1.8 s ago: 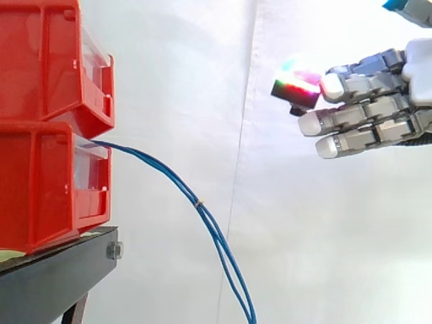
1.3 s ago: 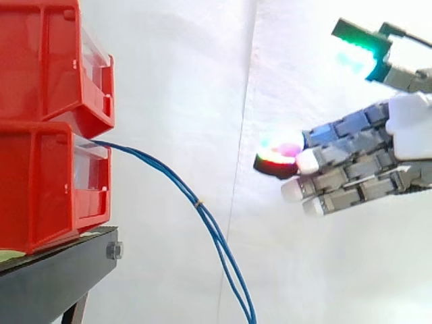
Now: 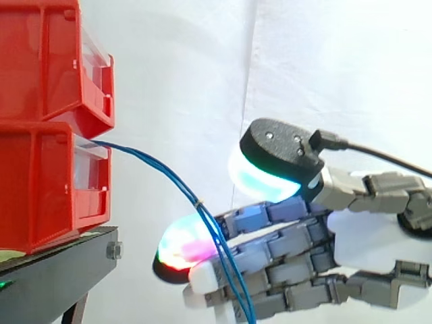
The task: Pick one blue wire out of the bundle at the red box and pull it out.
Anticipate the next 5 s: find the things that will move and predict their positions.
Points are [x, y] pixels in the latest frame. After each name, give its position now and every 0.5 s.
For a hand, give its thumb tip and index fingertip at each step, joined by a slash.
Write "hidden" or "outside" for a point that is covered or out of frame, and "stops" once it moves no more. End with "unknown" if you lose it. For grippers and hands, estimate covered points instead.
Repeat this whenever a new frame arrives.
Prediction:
five-fingered robot hand: [248, 179]/[182, 243] [235, 192]/[173, 251] [227, 178]/[170, 234] [220, 181]/[170, 228] [217, 188]/[169, 231] [217, 199]/[170, 236] [218, 203]/[173, 238] [212, 195]/[173, 211] [210, 193]/[172, 207] [212, 193]/[174, 214] [213, 195]/[178, 213]

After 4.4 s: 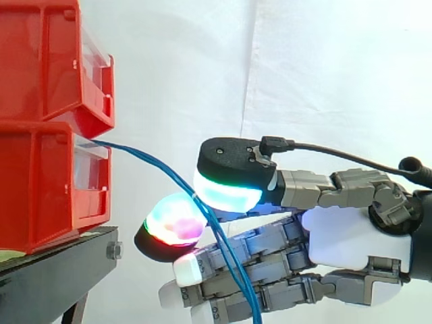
blue wire: [200, 201] [203, 200] [208, 197] [209, 196] [225, 188] [242, 176] [251, 171] [251, 169] [253, 167] stops
blue wire: [199, 202] [201, 202] [207, 198] [208, 197] [224, 190] [240, 177] [249, 172] [248, 170] [251, 168] stops
blue wire: [198, 204] [200, 203] [206, 200] [207, 198] [222, 192] [238, 178] [245, 172] [245, 171] [248, 169] stops
five-fingered robot hand: [212, 192]/[173, 215] [211, 199]/[177, 213] [219, 181]/[185, 212] [221, 194]/[194, 215] [227, 180]/[203, 200] [240, 173]/[217, 187] [248, 160]/[228, 184] [249, 165]/[231, 181] [250, 150]/[232, 179] [248, 152]/[232, 179] [253, 151]/[233, 178]

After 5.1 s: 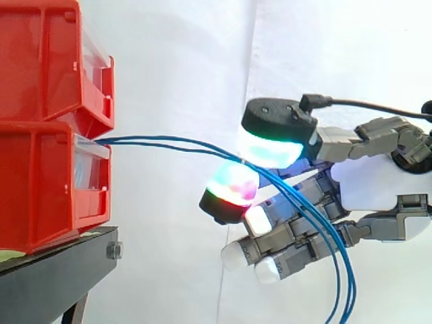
five-fingered robot hand: [254, 150]/[233, 178] [246, 149]/[235, 178] [253, 169]/[235, 178] [247, 141]/[237, 177] [247, 143]/[238, 174] [250, 144]/[238, 173] [250, 147]/[237, 173] [250, 147]/[237, 173] [250, 148]/[236, 173] [252, 145]/[237, 174] [255, 141]/[238, 175]

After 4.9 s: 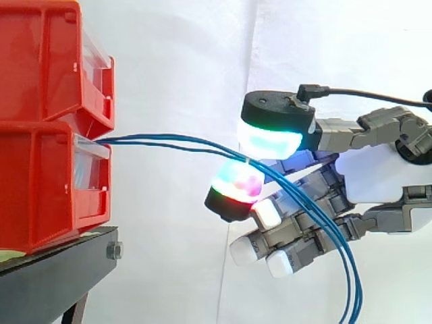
blue wire: [258, 163] [256, 161] [255, 158] [255, 155] [255, 156] [257, 160] [257, 164] [257, 167] [258, 168] [260, 165] [266, 153]
blue wire: [257, 164] [254, 161] [253, 159] [253, 155] [253, 157] [254, 161] [254, 164] [255, 168] [256, 168] [258, 166] [263, 154]
blue wire: [253, 165] [253, 163] [252, 160] [252, 157] [252, 158] [251, 162] [252, 166] [253, 169] [253, 170] [254, 167] [260, 155]
five-fingered robot hand: [254, 141]/[238, 176] [255, 143]/[239, 171] [255, 144]/[239, 167] [255, 140]/[239, 164] [255, 142]/[239, 166] [255, 148]/[240, 172] [258, 154]/[243, 177] [263, 159]/[246, 181] [264, 156]/[248, 182] [263, 140]/[246, 178] [262, 131]/[245, 164]

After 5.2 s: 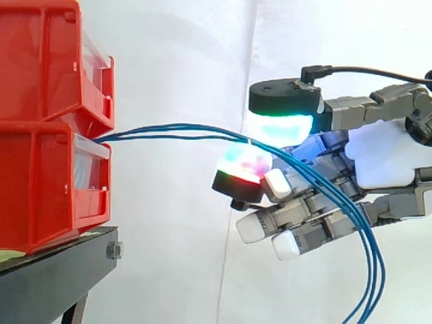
blue wire: [263, 148] [262, 146] [260, 149] [260, 149] [260, 150] [261, 149] [261, 148] [265, 150] [265, 151] [263, 153] [262, 159]
five-fingered robot hand: [262, 131]/[245, 157] [262, 129]/[244, 154] [258, 134]/[242, 157] [260, 133]/[242, 158] [257, 135]/[243, 159] [257, 132]/[244, 156] [258, 129]/[244, 153] [260, 124]/[248, 145] [260, 126]/[247, 149] [261, 129]/[246, 153] [267, 106]/[243, 155]

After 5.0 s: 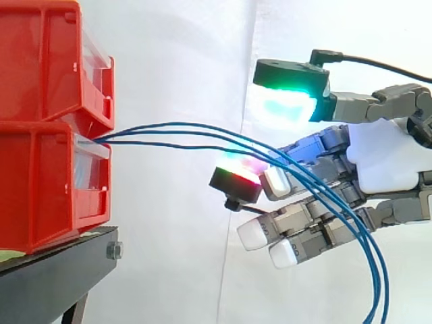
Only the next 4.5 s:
blue wire: [269, 147] [263, 144] [263, 144] [268, 134] [282, 119] [281, 110] [265, 106] [274, 105] [273, 109] [261, 116]
blue wire: [265, 155] [256, 158] [215, 187] [201, 199] stops
blue wire: [262, 159] [210, 193] [199, 199] [194, 201] stops
five-fingered robot hand: [267, 106]/[243, 155] [268, 115]/[240, 157] [271, 90]/[241, 156] [284, 73]/[242, 146] [292, 78]/[248, 132] [287, 88]/[252, 125] [280, 91]/[252, 122] [278, 72]/[252, 122] [282, 87]/[254, 124] [277, 107]/[246, 131]

